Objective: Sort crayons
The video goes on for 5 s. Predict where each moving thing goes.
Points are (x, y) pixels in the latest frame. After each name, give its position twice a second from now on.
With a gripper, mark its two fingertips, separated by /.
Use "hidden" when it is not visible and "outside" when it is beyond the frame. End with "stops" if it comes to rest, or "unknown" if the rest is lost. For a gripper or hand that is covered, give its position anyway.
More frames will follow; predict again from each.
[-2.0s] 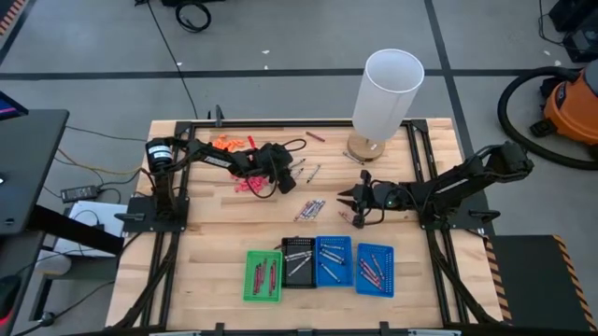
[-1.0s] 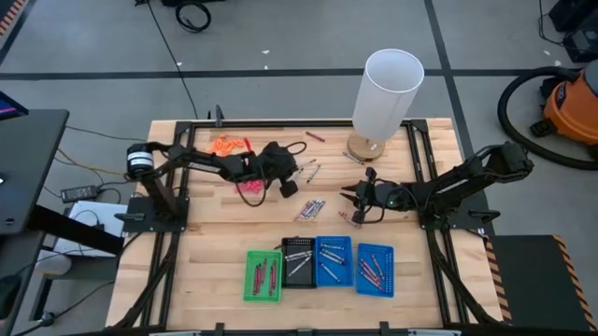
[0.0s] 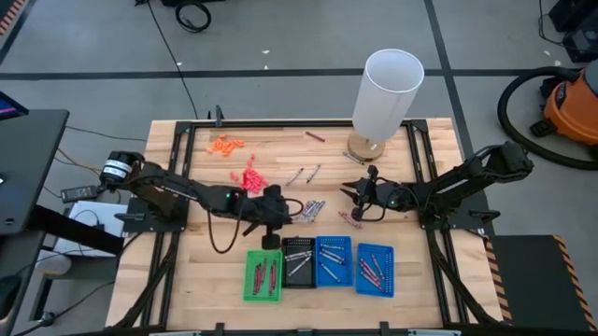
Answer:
grey crayon: (302, 221) (311, 231) (321, 241) (330, 251) stops
robot's left gripper: (292, 220)/(292, 221) (291, 237)/(291, 238) (303, 244)/(303, 245) (330, 244)/(329, 245) (332, 246)/(331, 247) (332, 243)/(329, 247) (333, 238)/(329, 243) (327, 222)/(324, 227) (314, 202)/(313, 206) (307, 185)/(307, 187) (307, 181)/(307, 183)
robot's right gripper: (340, 188)/(342, 184) (340, 189)/(342, 184) (340, 189)/(342, 184) (340, 189)/(342, 185) (341, 190)/(343, 185) (341, 190)/(342, 185) (341, 190)/(342, 185) (340, 190)/(342, 186) (340, 191)/(342, 187) (340, 197)/(341, 192) (344, 200)/(346, 196)

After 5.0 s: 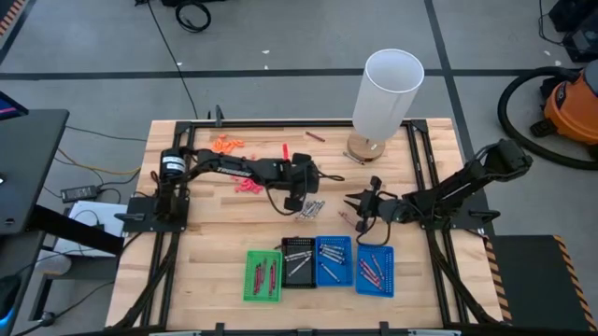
robot's left gripper: (307, 181)/(307, 183) (302, 173)/(302, 176) (295, 166)/(298, 174) (293, 163)/(296, 172) (290, 166)/(294, 175) (289, 166)/(293, 174) (292, 162)/(297, 170) (295, 172)/(300, 179) (296, 173)/(301, 180) (290, 177)/(295, 184) (289, 184)/(290, 186)

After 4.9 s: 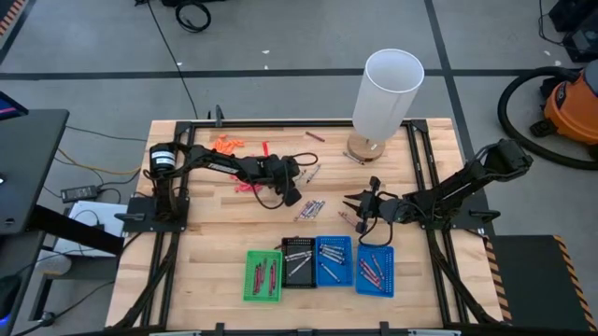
grey crayon: (298, 177) (294, 181) (309, 216) (317, 241) hidden hidden (320, 257) stops
robot's left gripper: (290, 183)/(292, 186) (286, 185)/(286, 185) (313, 215)/(313, 216) (324, 241)/(324, 242) (331, 253)/(330, 254) (332, 238)/(328, 245) (327, 223)/(323, 231) (325, 200)/(323, 208) (319, 174)/(320, 182) (326, 171)/(328, 178) (325, 167)/(329, 173)

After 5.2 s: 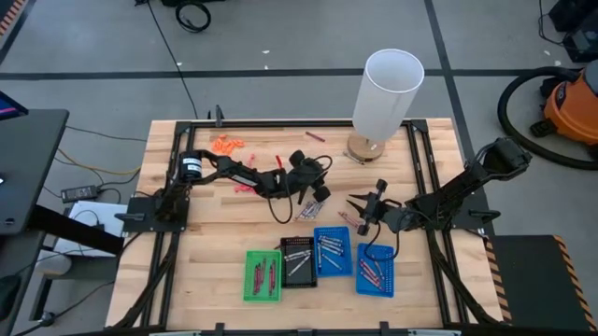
grey crayon: hidden (312, 174) (311, 175) hidden (320, 194) (326, 206) (331, 223) (333, 240) (340, 252) (335, 256) (331, 259)
robot's left gripper: (322, 164)/(327, 170) (315, 163)/(319, 169) (310, 172)/(314, 178) (312, 180)/(312, 180) (314, 187)/(314, 187) (326, 206)/(326, 206) (333, 222)/(333, 223) (336, 236)/(335, 237) (344, 251)/(343, 252) (340, 249)/(337, 255) (339, 231)/(334, 239)

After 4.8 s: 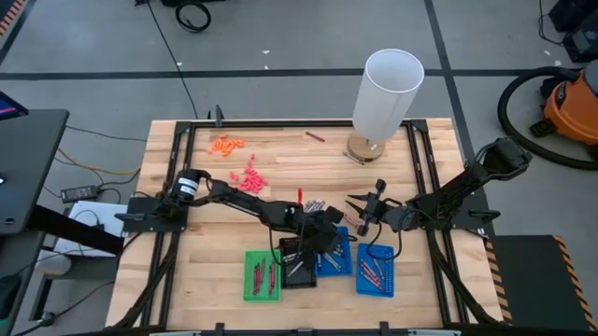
robot's left gripper: (341, 241)/(337, 248) (331, 208)/(328, 216) (326, 185)/(324, 193) (312, 193)/(311, 201) (305, 193)/(305, 201) (303, 193)/(304, 201) (304, 195)/(305, 203) (302, 196)/(303, 204) (291, 193)/(293, 201) stops
robot's right gripper: (345, 200)/(348, 196) (346, 201)/(348, 196) (347, 203)/(349, 198) (340, 196)/(342, 193) (337, 182)/(339, 179) (327, 170)/(329, 167) (324, 174)/(326, 171) (321, 177)/(322, 174) (304, 170)/(306, 167) (304, 161)/(306, 158) (305, 151)/(308, 147)

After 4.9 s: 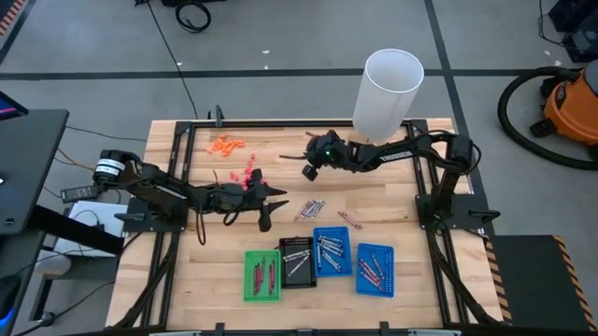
robot's right gripper: (304, 153)/(306, 150) (308, 146)/(316, 138) (319, 153)/(326, 146) (337, 156)/(342, 149) (343, 163)/(347, 155) (340, 176)/(343, 169) (341, 177)/(341, 177) (338, 187)/(338, 186) (342, 168)/(345, 164) (347, 168)/(351, 163) (348, 174)/(350, 171)

